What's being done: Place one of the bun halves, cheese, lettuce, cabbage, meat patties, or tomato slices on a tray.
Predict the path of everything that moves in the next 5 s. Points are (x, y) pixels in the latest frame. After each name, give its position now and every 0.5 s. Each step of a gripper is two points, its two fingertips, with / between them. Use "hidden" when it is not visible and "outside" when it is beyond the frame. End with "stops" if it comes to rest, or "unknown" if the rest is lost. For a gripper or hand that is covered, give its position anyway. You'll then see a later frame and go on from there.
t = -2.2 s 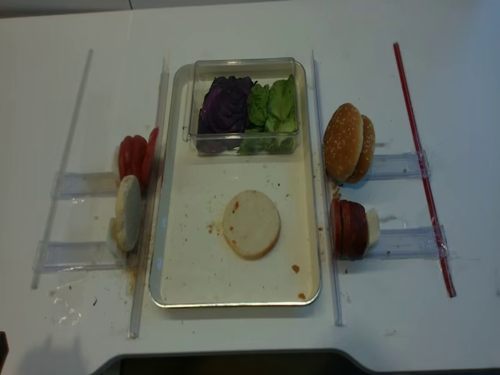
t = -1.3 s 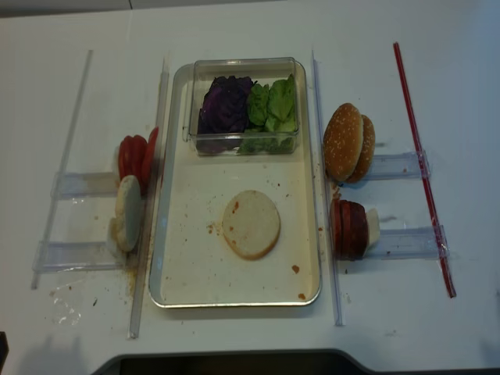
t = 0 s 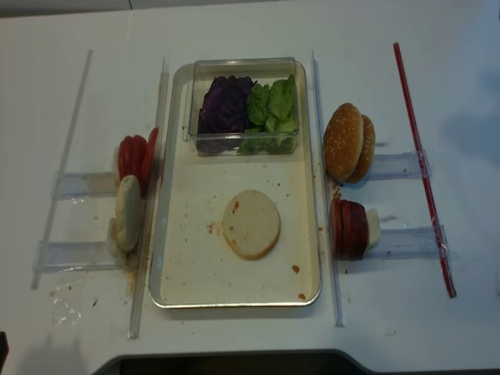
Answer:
green lettuce leaf: (273, 103) (273, 103) (273, 103) (273, 103) (273, 103) (273, 103) (273, 105) (273, 109) (272, 106) (267, 94) (266, 86)
black robot gripper: outside (402, 15)/(458, 19) (284, 46)/(331, 40) (253, 76)/(295, 68) (251, 95)/(292, 89) (248, 106)/(287, 100) (247, 115)/(285, 110) (258, 118)/(280, 115) (266, 113)/(274, 111) (263, 95)/(267, 94) (261, 82)/(266, 81)

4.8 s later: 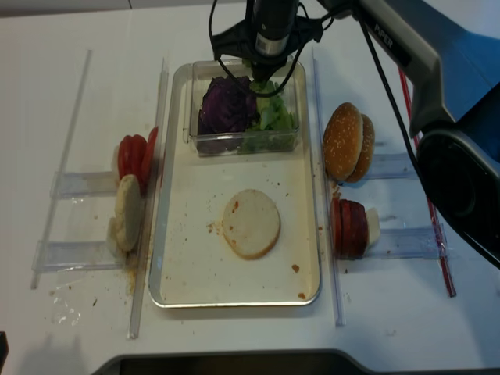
green lettuce leaf: (264, 87) (268, 84) (260, 109) (255, 160) (264, 193) (270, 205) (260, 226) (256, 234) (251, 231) stops
black robot gripper: (259, 84)/(263, 83) (264, 80)/(269, 80) (257, 100)/(262, 100) (250, 147)/(256, 147) (259, 179)/(264, 179) (265, 192)/(270, 192) (254, 214)/(260, 214) (250, 224)/(261, 223) (229, 214)/(278, 202) (230, 189)/(280, 178) (251, 150)/(301, 143)

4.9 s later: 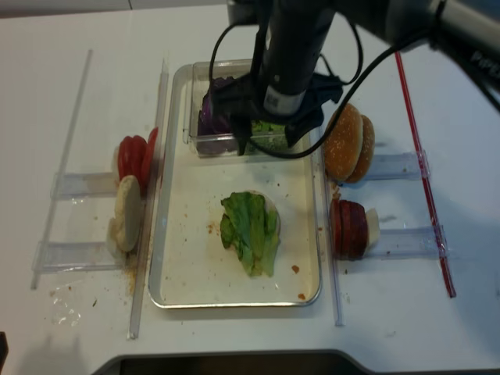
black robot gripper: (241, 155)/(291, 147) (305, 127)/(357, 124) (379, 124)/(434, 125) (449, 165)/(486, 169) outside outside outside outside outside outside outside

